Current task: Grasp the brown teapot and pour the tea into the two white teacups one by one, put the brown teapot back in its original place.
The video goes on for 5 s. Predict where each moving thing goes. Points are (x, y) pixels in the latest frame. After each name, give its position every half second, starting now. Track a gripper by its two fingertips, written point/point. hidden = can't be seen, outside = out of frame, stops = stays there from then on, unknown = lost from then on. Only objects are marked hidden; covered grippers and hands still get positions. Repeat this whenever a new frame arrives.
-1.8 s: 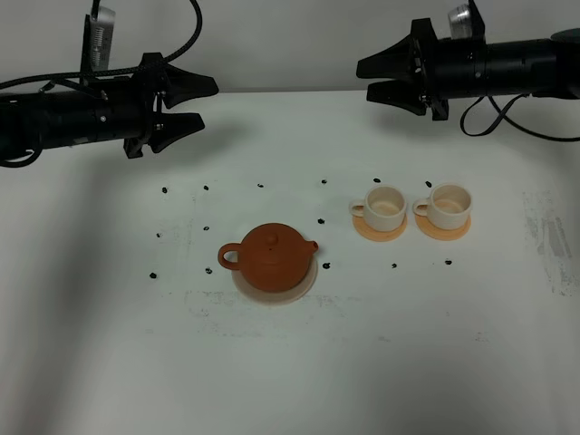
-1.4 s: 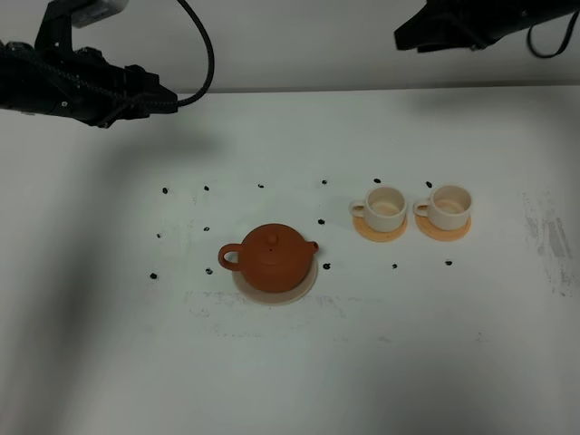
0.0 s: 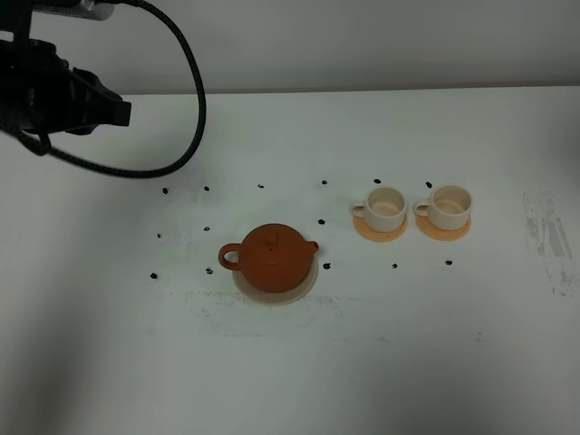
left gripper: (130, 114)/(121, 101) (132, 195)/(117, 170) (144, 247)/(130, 215) (162, 268)/(157, 230) (179, 258)/(188, 240) (164, 253)/(181, 234) (171, 268)/(184, 243) (181, 274)/(196, 246) (186, 279)/(204, 249) (187, 285)/(212, 256) (191, 288)/(219, 260)

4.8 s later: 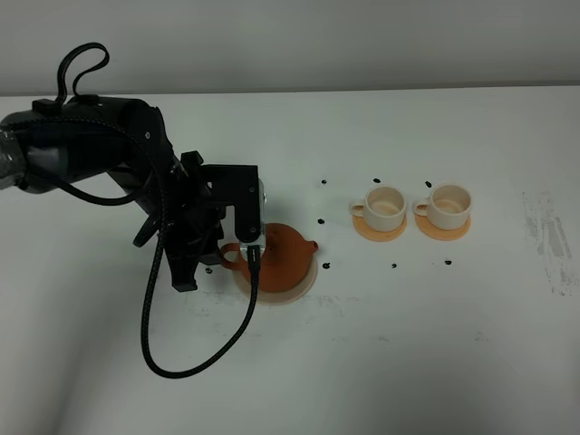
brown teapot: (273, 257) (273, 257) (273, 257) (273, 257) (273, 257) (273, 258) (277, 256) (284, 254) (287, 237) (299, 208) (317, 178)
left gripper: (188, 288)/(216, 260) (194, 287)/(222, 260) (201, 285)/(227, 260) (212, 277)/(230, 262) (222, 270)/(232, 263) (228, 267)/(235, 258) (231, 259)/(237, 251) (239, 256)/(246, 247) (241, 240)/(248, 232) (252, 212)/(259, 203) (272, 180)/(279, 172)

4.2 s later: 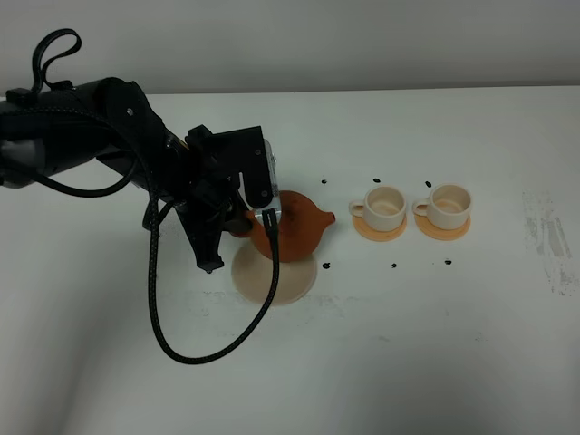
brown teapot: (287, 226) (306, 196) (325, 166) (337, 154) (340, 164) (339, 165) (339, 161) (338, 159) stops
left gripper: (240, 230)/(246, 222) (260, 199)/(267, 191) (281, 168)/(287, 159) (295, 153)/(301, 144) (300, 157)/(306, 148) (301, 153)/(307, 144) (303, 147)/(309, 137) (303, 143)/(310, 134) (304, 140)/(310, 131) stops

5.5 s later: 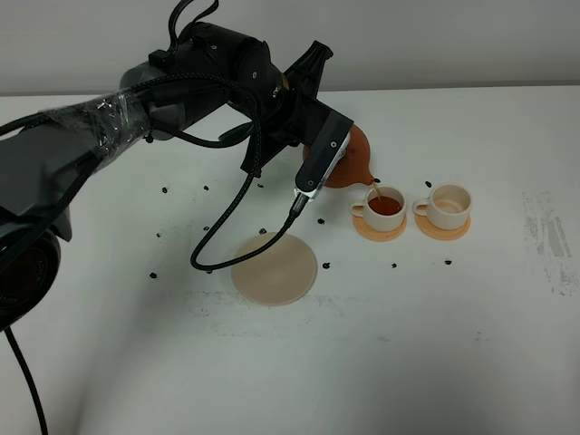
brown teapot: (336, 154) (337, 154) (337, 153) (341, 158) (345, 167) (343, 160) (353, 190) (367, 246) (368, 257) (386, 210) (412, 139)
left gripper: (305, 135)/(312, 126) (306, 134)/(313, 125) (307, 133)/(313, 124) (309, 139)/(316, 129) (312, 149)/(318, 140) (305, 144)/(312, 135) (309, 180)/(315, 171) (321, 240)/(327, 231) (324, 251)/(330, 242) (342, 204)/(348, 195) (368, 133)/(374, 124)

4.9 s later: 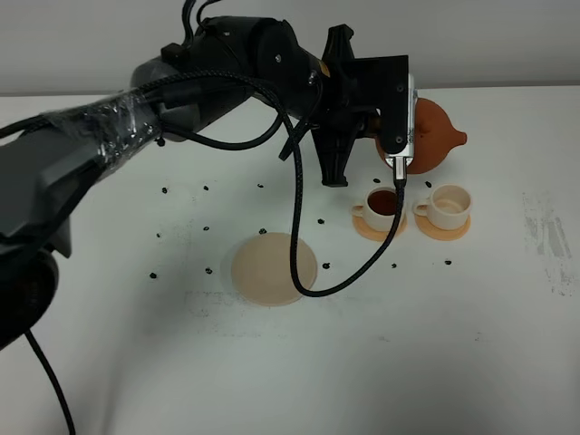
brown teapot: (416, 135) (392, 158) (391, 143) (396, 152) (403, 148) (404, 146) (405, 145) (411, 144) stops
left gripper: (371, 130)/(377, 121) (355, 145)/(362, 135) (356, 127)/(362, 118) (365, 131)/(372, 122) (372, 126)/(378, 117) (375, 123)/(381, 114) (377, 121)/(384, 112) (385, 118)/(391, 109) (386, 117)/(392, 108) stops

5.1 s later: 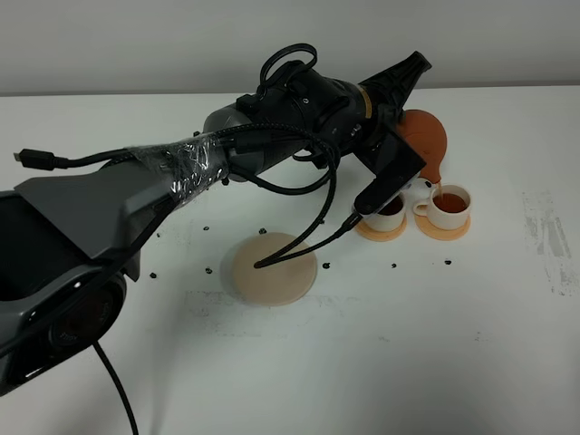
brown teapot: (412, 144) (411, 143) (413, 143) (416, 142) (418, 136) (419, 114) (412, 100) (397, 119) (381, 145) (376, 151) (367, 133)
left gripper: (391, 116)/(398, 107) (393, 114)/(398, 105) (396, 114)/(401, 105) (396, 113)/(402, 104) (390, 111)/(396, 102) (381, 102)/(387, 93) (370, 102)/(376, 93) (360, 126)/(363, 117) (349, 153)/(348, 144) (344, 159)/(342, 150) (336, 142)/(334, 133)

